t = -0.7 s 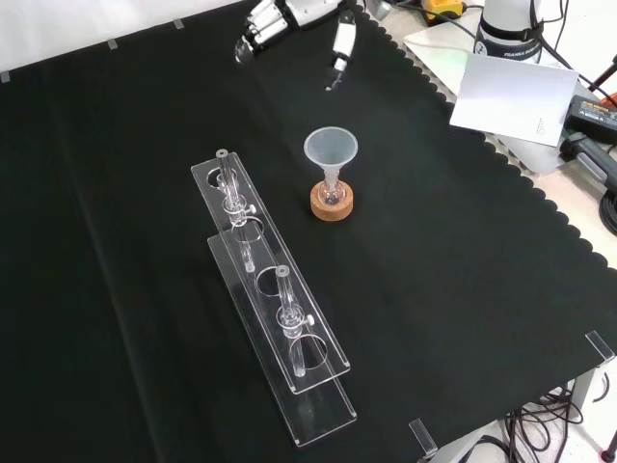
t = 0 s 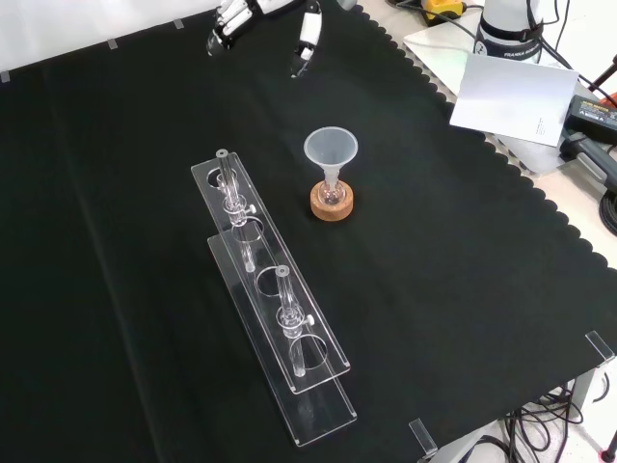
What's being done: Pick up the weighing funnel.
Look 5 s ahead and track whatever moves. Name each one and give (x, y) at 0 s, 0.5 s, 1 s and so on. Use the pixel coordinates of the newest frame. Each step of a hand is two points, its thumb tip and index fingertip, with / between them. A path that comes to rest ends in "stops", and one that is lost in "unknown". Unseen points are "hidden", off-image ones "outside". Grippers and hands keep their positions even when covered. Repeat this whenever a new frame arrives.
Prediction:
white five-fingered robot hand: (294, 77)/(213, 55) (283, 105)/(205, 94) (272, 133)/(197, 132) (266, 153)/(195, 156) (262, 167)/(196, 171) (259, 178)/(197, 183) (257, 180)/(198, 187) (257, 183)/(201, 189) (256, 186)/(205, 191) (255, 188)/(208, 193) (254, 190)/(209, 194)

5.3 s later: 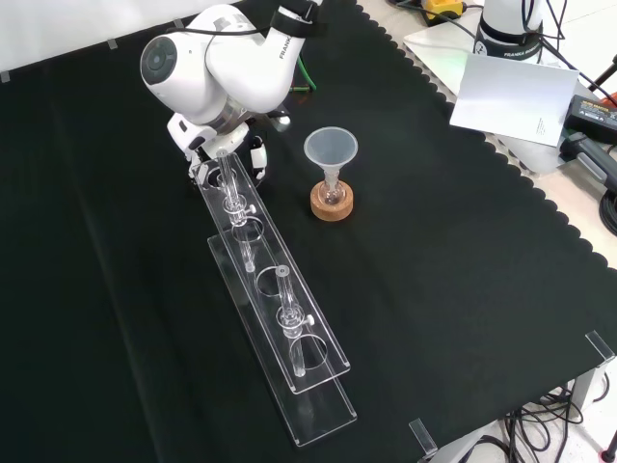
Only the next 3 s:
small clear glass weighing funnel: (227, 183) (228, 183) (230, 183) (230, 181) (228, 171) (226, 148) (226, 130)
white five-fingered robot hand: (254, 190)/(209, 194) (253, 191)/(213, 194) (253, 191)/(215, 194) (251, 189)/(216, 192) (248, 177)/(213, 179) (245, 152)/(209, 153) (246, 135)/(209, 136)

